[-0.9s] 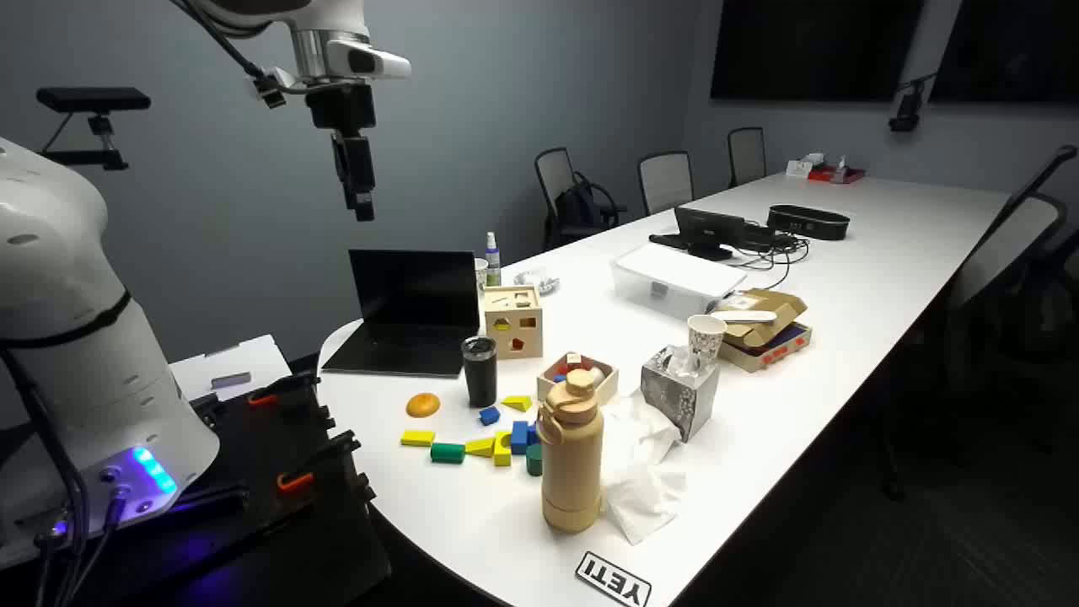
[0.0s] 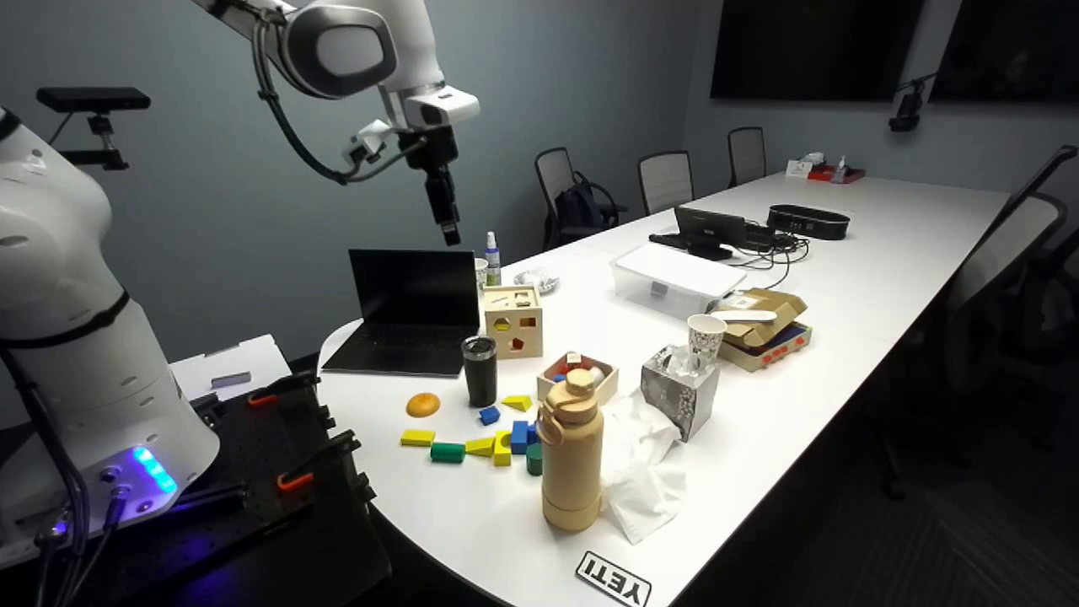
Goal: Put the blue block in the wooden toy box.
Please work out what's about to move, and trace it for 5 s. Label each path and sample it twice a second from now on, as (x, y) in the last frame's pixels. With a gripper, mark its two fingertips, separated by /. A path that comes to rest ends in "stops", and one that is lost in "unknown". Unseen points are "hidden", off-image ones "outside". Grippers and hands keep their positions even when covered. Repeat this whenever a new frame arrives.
blue cube block: (534, 435) (534, 435) (534, 435) (534, 435) (534, 435) (534, 435) (534, 435) (535, 435) (536, 433) (542, 419) (559, 358)
gripper: (456, 243)/(454, 222) (515, 299)/(527, 275) (515, 361)/(539, 337) (511, 394)/(539, 371) (511, 419)/(540, 395) (517, 432)/(546, 408) (524, 441)/(554, 417) (528, 442)/(557, 419) (539, 440)/(552, 430) (543, 435)/(556, 424) (562, 362)/(572, 352)

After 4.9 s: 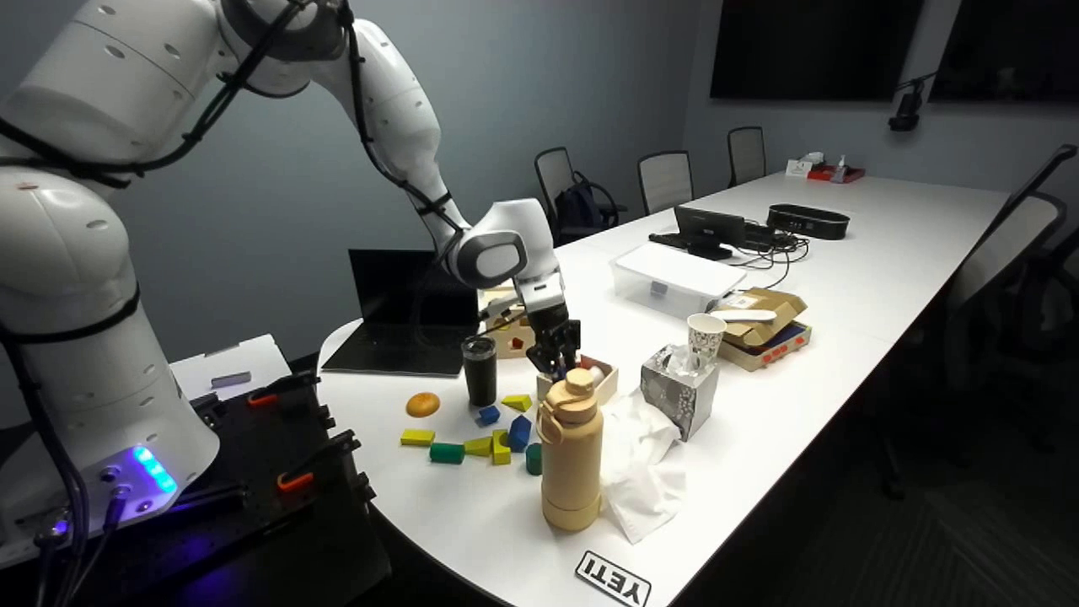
blue cube block: (563, 374) (549, 311) (544, 295) (537, 289) (524, 297) (524, 298) (523, 300) (525, 301) hidden hidden hidden
gripper: (561, 388)/(572, 377) (552, 311)/(556, 302) (547, 292)/(547, 283) (542, 290)/(540, 283) (529, 296)/(527, 290) (518, 295)/(516, 289) (523, 296)/(521, 290) (529, 299)/(527, 293) (531, 301)/(529, 296) (538, 296)/(533, 284) (550, 287)/(546, 273)

